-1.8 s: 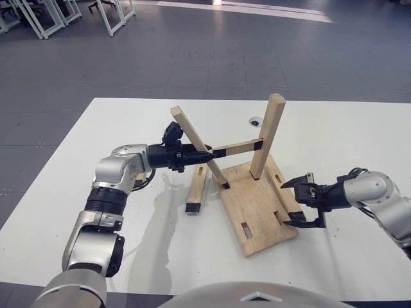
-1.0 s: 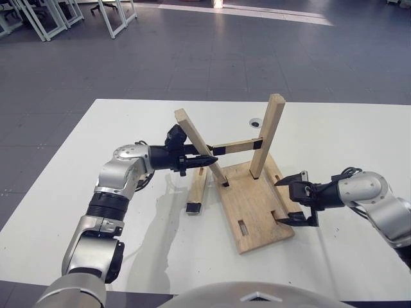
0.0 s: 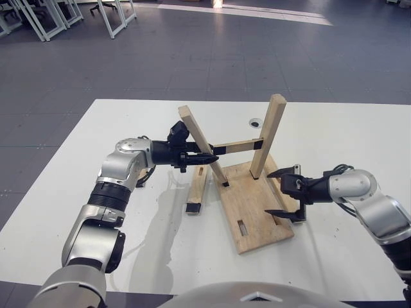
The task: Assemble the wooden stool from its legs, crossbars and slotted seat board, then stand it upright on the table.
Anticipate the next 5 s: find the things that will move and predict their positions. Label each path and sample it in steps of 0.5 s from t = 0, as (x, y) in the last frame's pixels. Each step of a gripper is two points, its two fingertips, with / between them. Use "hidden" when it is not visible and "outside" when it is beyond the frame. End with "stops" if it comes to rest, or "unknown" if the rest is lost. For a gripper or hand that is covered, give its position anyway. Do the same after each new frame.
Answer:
wooden stool leg: (204, 147) (205, 148) (206, 147) (207, 147) (209, 147) (210, 146) stops
right gripper: (264, 210)/(266, 176) (252, 194)/(259, 160) (240, 169)/(251, 130) (231, 164)/(233, 133) (224, 156)/(223, 137) (224, 152)/(223, 139) (225, 151)/(223, 138) (225, 151)/(223, 138) (225, 153)/(225, 136) (226, 157)/(227, 134) (226, 162)/(230, 131)

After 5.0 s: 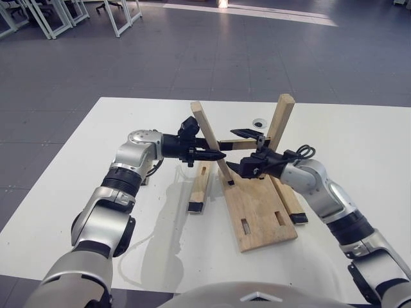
slotted wooden seat board: (254, 203) (254, 203) (254, 203) (254, 203) (254, 203) (254, 203) (248, 205) (244, 206) (246, 207) (249, 208) (251, 208)
wooden stool leg: (275, 137) (275, 137) (275, 137) (275, 137) (275, 137) (275, 137) (270, 139) (268, 141) (271, 142) (275, 143) (278, 144)
wooden crossbar with black ends: (244, 144) (244, 144) (244, 144) (244, 144) (244, 144) (245, 144) (240, 147) (238, 150) (241, 151) (244, 152) (247, 153)
left gripper: (227, 155)/(220, 144) (227, 157)/(220, 145) (226, 157)/(220, 146) (226, 156)/(220, 145) (226, 155)/(220, 144) (228, 155)/(221, 144) (223, 159)/(217, 148) (221, 161)/(216, 150) (224, 162)/(218, 151) (227, 163)/(221, 152) (229, 164)/(223, 152)
right gripper: (226, 162)/(230, 131) (253, 151)/(273, 118) (331, 90)/(352, 90) (309, 98)/(329, 96) (310, 98)/(330, 96) (317, 138)/(338, 137) (286, 154)/(303, 152) (272, 115)/(293, 113) (296, 38)/(325, 39) (323, 22)/(352, 24) (350, 6)/(378, 9)

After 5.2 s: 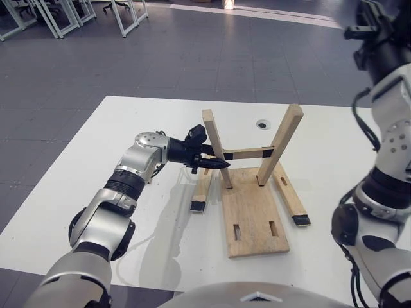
wooden stool leg: (204, 181) (204, 181) (200, 180) (191, 176) stops
wooden crossbar with black ends: (143, 169) (143, 169) (143, 169) hidden (143, 169) (143, 169) (143, 169) (142, 169) (144, 152) (171, 130) (213, 127)
left gripper: (231, 165)/(224, 153) (229, 165)/(223, 153) (226, 169)/(219, 155) (216, 178)/(212, 161) (184, 138)/(164, 116) (144, 159)/(109, 157) (151, 173)/(124, 171) (148, 172)/(131, 171) (150, 157)/(136, 154) (176, 139)/(160, 132) (215, 140)/(201, 129)
right gripper: (361, 0)/(389, 3) (288, 132)/(300, 125) (273, 167)/(282, 157) (269, 184)/(278, 172) (277, 185)/(283, 179) (265, 169)/(275, 161) (255, 167)/(265, 160) (254, 161)/(263, 153) (250, 156)/(259, 150) (241, 148)/(250, 145) (229, 139)/(240, 137)

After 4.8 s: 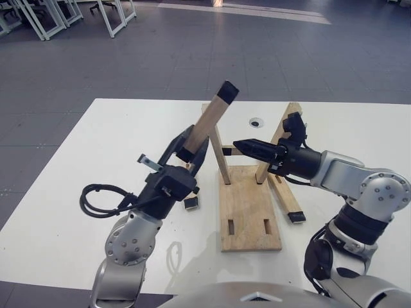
wooden crossbar with black ends: (207, 122) (222, 135) (226, 133) (229, 132) (229, 128) (268, 147) (296, 162) (298, 166) (296, 154) (289, 160) (290, 162)
left gripper: (209, 136)/(194, 124) (223, 147)/(211, 135) (228, 145)/(215, 135) (232, 143)/(219, 134) (239, 155)/(212, 144) (240, 175)/(213, 160) (237, 183)/(215, 166) stops
right gripper: (232, 142)/(243, 141) (225, 134)/(236, 131) (225, 122)/(235, 121) (225, 111)/(234, 112) (222, 102)/(231, 104) (256, 126)/(263, 125) (284, 147)/(290, 143) (290, 150)/(297, 147) (289, 138)/(298, 136) (284, 144)/(292, 142) (284, 147)/(292, 145)

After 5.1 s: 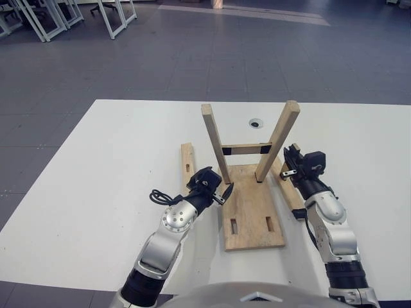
wooden stool leg: (286, 185) (302, 188) (306, 190) (308, 190) (309, 191) (309, 192) (310, 192) (309, 192) (308, 193) (332, 140) (302, 107)
wooden crossbar with black ends: (290, 162) (312, 168) (316, 170) (316, 170) (317, 171) (317, 171) (317, 171) (317, 171) (315, 172) (359, 121) (345, 87)
left gripper: (234, 182)/(213, 167) (232, 183)/(210, 167) (231, 183)/(209, 167) (231, 183)/(209, 167) (230, 183)/(208, 167) (230, 183)/(208, 167) (229, 182)/(206, 166) (218, 168)/(196, 154) (208, 167)/(184, 155) (209, 173)/(189, 162) (218, 169)/(205, 159)
right gripper: (284, 148)/(292, 146) (309, 152)/(317, 152) (314, 148)/(327, 148) (317, 137)/(339, 137) (321, 129)/(347, 128) (323, 129)/(354, 126) (324, 141)/(360, 134) (301, 209)/(335, 200) (296, 212)/(321, 204) (323, 160)/(343, 158) (307, 136)/(318, 134)

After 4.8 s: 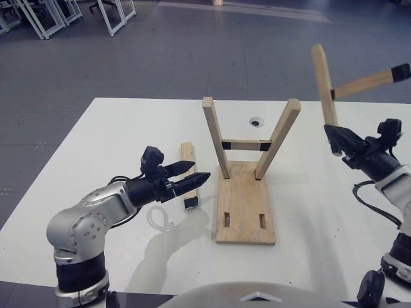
slotted wooden seat board: (243, 200) (243, 200) (243, 200) (243, 200) (243, 200) (243, 200) (245, 199) (247, 198) (249, 197) (247, 193) (246, 189)
wooden stool leg: (277, 139) (277, 139) (277, 139) (277, 139) (277, 139) (277, 139) (275, 137) (273, 135) (271, 133) (271, 131) (271, 128)
wooden crossbar with black ends: (246, 146) (246, 146) (246, 146) (246, 146) (246, 146) (246, 146) (245, 145) (244, 144) (243, 143) (243, 139) (243, 136)
wooden stool leg: (327, 100) (266, 117) (216, 141) (215, 146) (209, 132) (202, 151) (207, 164) (212, 177) (216, 191) (219, 191) (221, 191)
wooden crossbar with black ends: (370, 83) (308, 93) (256, 112) (254, 120) (248, 103) (240, 136) (245, 151) (250, 166) (254, 181) (256, 184) (258, 187)
left gripper: (211, 173)/(196, 162) (228, 164)/(218, 153) (242, 155)/(235, 147) (240, 152)/(236, 148) (238, 135)/(233, 132) (229, 166)/(218, 154) (232, 179)/(222, 164) (236, 192)/(226, 175) (239, 205)/(230, 185) (239, 205)/(233, 186) (240, 205)/(236, 187)
right gripper: (324, 125)/(337, 127) (280, 151)/(290, 146) (245, 181)/(251, 167) (240, 186)/(246, 173) (240, 183)/(241, 171) (269, 213)/(281, 191) (269, 213)/(280, 190) (269, 212)/(279, 188) (270, 212)/(279, 186) (279, 194)/(294, 178) (288, 177)/(308, 169)

